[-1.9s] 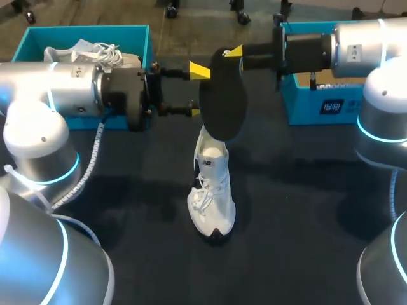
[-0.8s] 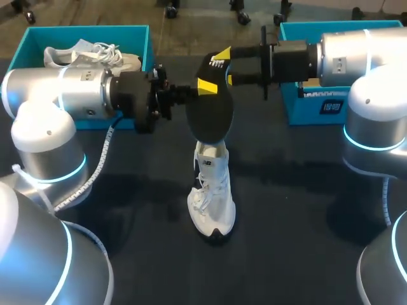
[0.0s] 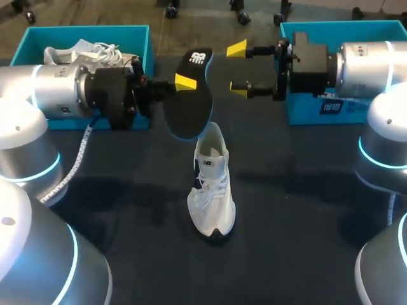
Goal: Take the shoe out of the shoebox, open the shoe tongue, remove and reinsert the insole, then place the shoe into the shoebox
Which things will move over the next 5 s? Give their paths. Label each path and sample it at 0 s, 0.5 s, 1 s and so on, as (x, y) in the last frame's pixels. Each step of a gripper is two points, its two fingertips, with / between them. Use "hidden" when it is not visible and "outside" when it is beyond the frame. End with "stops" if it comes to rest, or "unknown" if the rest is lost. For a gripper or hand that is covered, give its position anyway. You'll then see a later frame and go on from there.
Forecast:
black and blue insole: (189, 95) (177, 94) (176, 95) (177, 87) (178, 80) (181, 73) (182, 72) (183, 91) (186, 103) (190, 113) (191, 111)
robot's left gripper: (195, 86)/(195, 88) (183, 86)/(183, 88) (182, 86)/(182, 88) (186, 80)/(186, 83) (184, 79)/(184, 82) (186, 76)/(186, 78) (188, 74)/(188, 75) (188, 84)/(188, 84) (191, 95)/(191, 94) (195, 100)/(195, 99) (198, 102)/(198, 100)
robot's right gripper: (228, 55)/(231, 85) (253, 57)/(255, 89) (258, 61)/(259, 92) (259, 61)/(259, 92) (258, 61)/(259, 92) (258, 61)/(259, 92) (258, 61)/(259, 92) (258, 61)/(259, 92) (253, 66)/(257, 95) (239, 65)/(253, 93) (222, 57)/(244, 86)

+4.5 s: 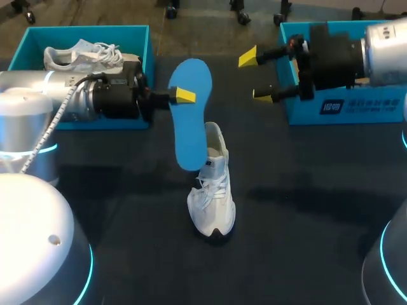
robot's left gripper: (195, 100)/(195, 99) (198, 102)/(198, 100) (204, 97)/(203, 95) (198, 92)/(198, 90) stops
robot's right gripper: (239, 65)/(253, 93) (222, 57)/(244, 86) (199, 41)/(230, 70) (188, 38)/(228, 60) (190, 41)/(234, 53) (177, 53)/(223, 56) (162, 69)/(206, 66) (169, 77)/(213, 74) (184, 73)/(228, 72) (198, 74)/(240, 78) (210, 74)/(250, 84)

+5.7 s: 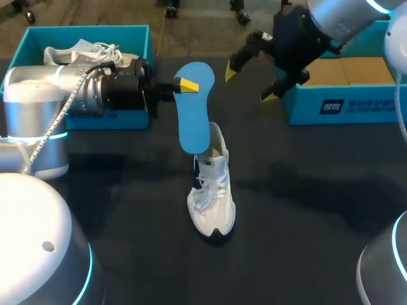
black and blue insole: (194, 106) (194, 106) (194, 106) (189, 98) (188, 83) (187, 73) (188, 71) (189, 70) (190, 70) stops
robot's left gripper: (198, 91)/(198, 89) (198, 91)/(198, 89) (198, 91)/(198, 89) (195, 86)/(194, 84) (191, 78)/(191, 78) (191, 76)/(191, 77) (190, 80)/(190, 82) (194, 78)/(194, 80) (197, 69)/(197, 71) (198, 65)/(198, 67) (198, 65)/(199, 67)
robot's right gripper: (228, 80)/(259, 98) (237, 78)/(260, 100) (240, 81)/(254, 105) (241, 86)/(246, 112) stops

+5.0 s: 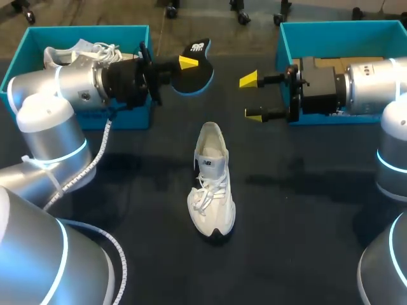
black and blue insole: (193, 69) (193, 71) (195, 80) (203, 85) (211, 85) (212, 86) (216, 93) (220, 81) (215, 71) (204, 64) (201, 62)
robot's left gripper: (198, 65)/(199, 67) (199, 67)/(199, 69) (198, 79)/(198, 80) (208, 82)/(208, 84) (217, 82)/(217, 84) (217, 84)/(217, 86) (207, 71)/(208, 95) (188, 69)/(188, 104) (180, 85)/(177, 121) (174, 100)/(168, 134) (175, 104)/(168, 137)
robot's right gripper: (240, 86)/(245, 112) (237, 85)/(242, 111) (222, 82)/(229, 108) (210, 88)/(215, 107) (208, 94)/(210, 103) (207, 99)/(208, 100) (211, 103)/(211, 104) (215, 97)/(216, 98) (211, 94)/(211, 94) (203, 94)/(203, 94) (201, 92)/(201, 91)

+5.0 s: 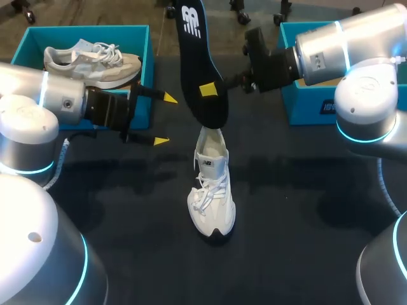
black and blue insole: (201, 62) (201, 62) (204, 68) (208, 74) (211, 80) (211, 86) (211, 92) (211, 94) (211, 96) (209, 101) (209, 110)
robot's left gripper: (175, 104)/(168, 137) (175, 104)/(168, 137) (173, 109)/(165, 141) (172, 122)/(162, 152) (178, 130)/(169, 158) (182, 132)/(173, 159) (184, 136)/(176, 162) stops
robot's right gripper: (201, 92)/(201, 91) (201, 92)/(202, 91) (204, 100)/(205, 99) (210, 106)/(210, 106) (209, 106)/(209, 105) (207, 114)/(207, 114) (211, 116)/(211, 115) (212, 119)/(212, 118) (209, 119)/(209, 119) (207, 122)/(207, 122) (206, 133)/(206, 132)

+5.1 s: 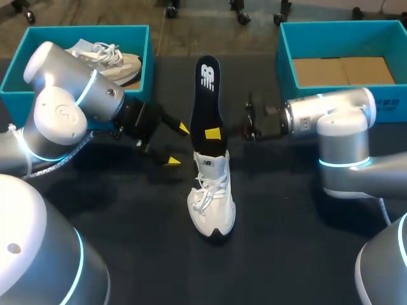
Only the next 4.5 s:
black and blue insole: (209, 112) (208, 125) (210, 125) (212, 125) (213, 126) (212, 132) (211, 138) (211, 144) (212, 150) (211, 157)
robot's right gripper: (206, 135)/(206, 135) (206, 149)/(206, 149) (205, 150)/(206, 148) (206, 142)/(206, 139) (207, 139)/(207, 139) (207, 152)/(207, 152) (204, 156)/(204, 156) (207, 142)/(207, 140) (210, 148)/(210, 148) (206, 160)/(206, 160)

